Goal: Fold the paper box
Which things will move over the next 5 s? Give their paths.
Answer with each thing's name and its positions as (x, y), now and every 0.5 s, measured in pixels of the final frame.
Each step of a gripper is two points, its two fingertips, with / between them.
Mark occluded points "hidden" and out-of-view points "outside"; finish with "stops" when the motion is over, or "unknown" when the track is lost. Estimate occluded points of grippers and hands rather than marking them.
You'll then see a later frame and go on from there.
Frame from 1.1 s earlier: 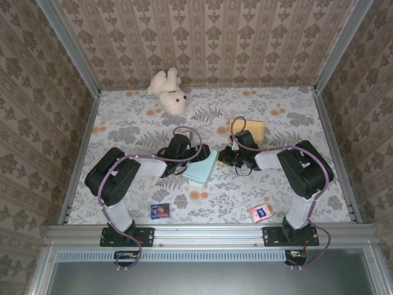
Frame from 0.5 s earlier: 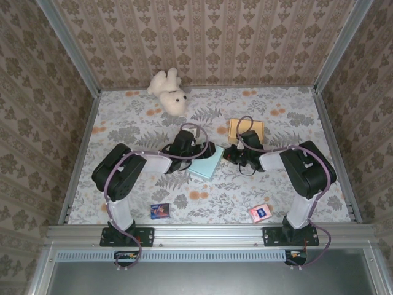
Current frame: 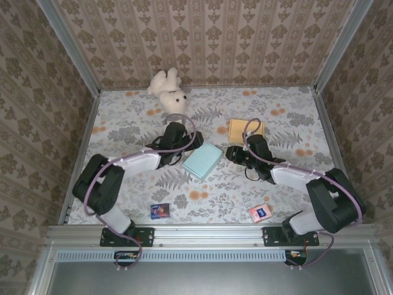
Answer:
light blue paper box: (203, 161) (203, 160) (204, 160) (203, 154) (200, 142) (195, 133) stops
robot's left gripper: (183, 142)/(199, 137) (174, 166)/(191, 159) (181, 173)/(196, 166) (184, 159)/(198, 152) (181, 132)/(194, 125) (177, 126)/(191, 119) (175, 127)/(190, 120) (165, 126)/(181, 118) (151, 143)/(174, 141) (118, 158)/(140, 150) (110, 165)/(130, 154)
robot's right gripper: (227, 152)/(232, 153) (218, 141)/(226, 141) (213, 149)/(221, 149) (214, 152)/(221, 153) (210, 140)/(217, 141) (205, 134)/(212, 135) (206, 133)/(213, 134) (215, 135)/(223, 135) (233, 143)/(255, 141) (285, 143)/(308, 155) (282, 137)/(303, 146)

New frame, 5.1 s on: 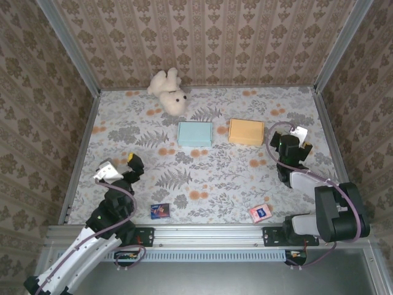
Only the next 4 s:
robot's left gripper: (110, 166)/(130, 154) (110, 166)/(129, 154) (106, 165)/(126, 153) (93, 171)/(111, 155) (97, 162)/(117, 151) (119, 147)/(140, 146) (114, 140)/(136, 138) stops
robot's right gripper: (282, 134)/(303, 143) (273, 137)/(295, 141) (269, 132)/(290, 135) stops

